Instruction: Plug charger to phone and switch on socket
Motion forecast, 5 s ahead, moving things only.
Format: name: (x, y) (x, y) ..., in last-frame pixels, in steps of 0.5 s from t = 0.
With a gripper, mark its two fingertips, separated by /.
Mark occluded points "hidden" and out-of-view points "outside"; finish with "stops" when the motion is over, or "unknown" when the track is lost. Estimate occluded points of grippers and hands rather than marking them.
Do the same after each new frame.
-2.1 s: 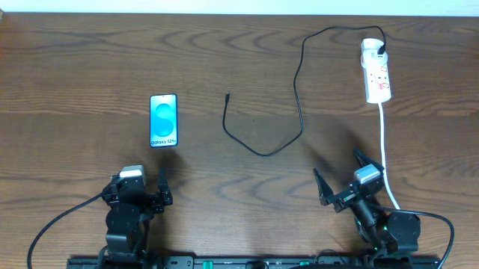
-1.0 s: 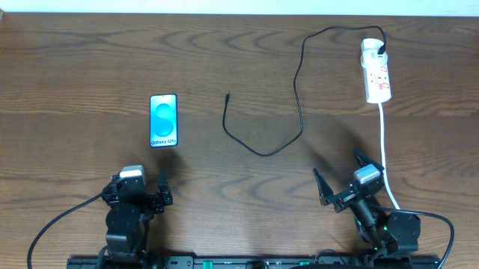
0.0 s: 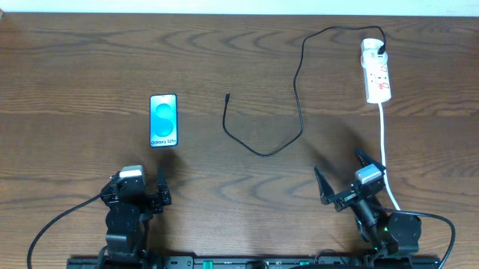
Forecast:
robot's left gripper: (121, 172)/(159, 169) (129, 167)/(167, 166) (135, 142)/(174, 145) (143, 135)/(181, 138) (156, 120)/(192, 122) (133, 118)/(166, 111) (134, 115)/(165, 109) (142, 117)/(173, 114) (144, 123)/(175, 120) (150, 120)/(180, 118) (147, 118)/(178, 116)
robot's right gripper: (316, 168)/(353, 149) (316, 168)/(353, 150) (321, 161)/(359, 144) (323, 146)/(361, 132) (320, 145)/(355, 134) (313, 146)/(347, 134) (306, 148)/(339, 137) (308, 148)/(342, 137) stops

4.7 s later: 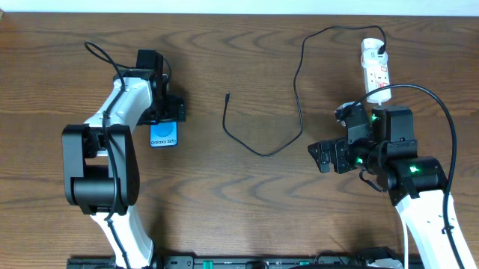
blue-screen Galaxy phone: (164, 120) (164, 120) (164, 120) (165, 121) (163, 119) (160, 109) (169, 114) (178, 119) (192, 113) (205, 105) (205, 107)
robot's left gripper: (149, 120)/(179, 117) (147, 118)/(178, 115) (150, 122)/(180, 119) (152, 122)/(177, 120) (150, 119)/(175, 116) (145, 110)/(171, 105) (147, 119)/(172, 110) (171, 129)/(190, 110) (194, 128)/(200, 100) (206, 122)/(207, 91) (204, 123)/(205, 93)

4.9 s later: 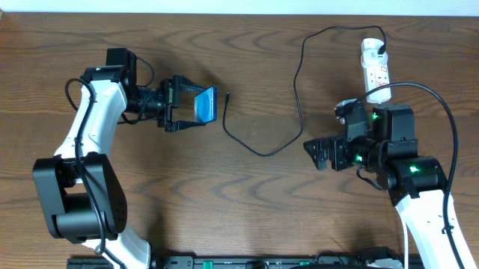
blue-screen Galaxy phone: (204, 105) (206, 117) (209, 120) (210, 121) (210, 123) (213, 127) (213, 131) (213, 135) (223, 117) (232, 99) (239, 79)
robot's left gripper: (204, 122)/(206, 92) (205, 133)/(211, 105) (205, 133)/(214, 106) (204, 133)/(211, 106) (204, 136)/(213, 109) (207, 139)/(216, 112) (207, 136)/(215, 114) (209, 125)/(210, 124) (195, 119)/(195, 116) (193, 118)/(213, 89) (204, 94)/(219, 72)
robot's right gripper: (305, 145)/(338, 135) (278, 125)/(305, 124) (238, 119)/(258, 120) (222, 119)/(239, 118) (216, 121)/(227, 120) (215, 122)/(221, 122) (216, 125)/(218, 125) (218, 125)/(219, 125) (230, 109)/(230, 109) (244, 88)/(244, 88) (258, 67)/(258, 68)

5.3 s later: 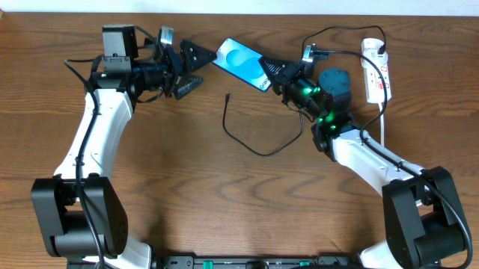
blue-screen Galaxy phone: (244, 65) (231, 62) (221, 64) (221, 66) (220, 64) (222, 61) (219, 61) (196, 56) (180, 57) (168, 58) (161, 58)
robot's left gripper: (203, 76)/(216, 55) (204, 68)/(214, 44) (211, 67)/(216, 43) (220, 65)/(225, 47) (217, 59)/(220, 50) (218, 53)/(220, 48) (215, 49)/(216, 48) (191, 45)/(192, 43) (174, 47)/(174, 46) (164, 46)/(164, 45) (156, 46)/(156, 45)
robot's right gripper: (260, 60)/(260, 60) (247, 59)/(247, 59) (238, 62)/(238, 63) (237, 64)/(237, 64) (237, 63)/(237, 63) (238, 61)/(238, 61) (230, 66)/(233, 75) (250, 57)/(259, 69) (245, 92)/(259, 98) (224, 65)/(238, 66) (213, 96)/(221, 96)

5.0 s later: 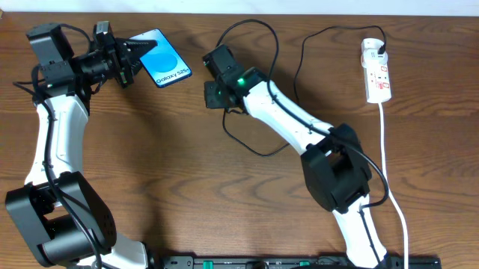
blue-screen Galaxy phone: (160, 58) (160, 58) (160, 59) (160, 59) (160, 60) (161, 62) (161, 65) stops
black charger cable: (297, 99) (297, 99) (297, 99) (298, 98) (299, 98) (305, 101) (311, 104) (311, 105) (295, 107) stops
robot's right gripper: (213, 96)/(221, 96) (220, 102)/(226, 102) (224, 101)/(230, 101) (226, 102)/(226, 102) (224, 106)/(224, 106) (226, 109)/(226, 109) (231, 121)/(231, 121) (227, 125)/(227, 125) (193, 129)/(193, 129) (189, 123)/(189, 123) (190, 120)/(190, 120)

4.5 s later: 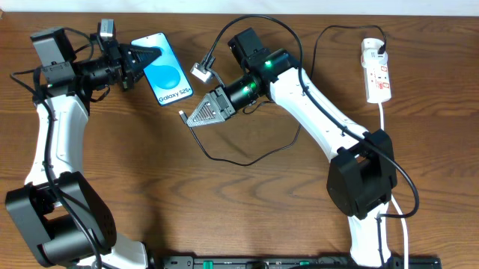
robot's right gripper: (189, 123)/(189, 123) (190, 120)/(190, 120) (188, 116)/(188, 116) (188, 115)/(188, 115) (187, 114)/(187, 114) (187, 114)/(187, 114) (185, 111)/(185, 111) (186, 113)/(186, 113) (186, 112)/(186, 112) (186, 112)/(186, 112) (189, 110)/(189, 110)

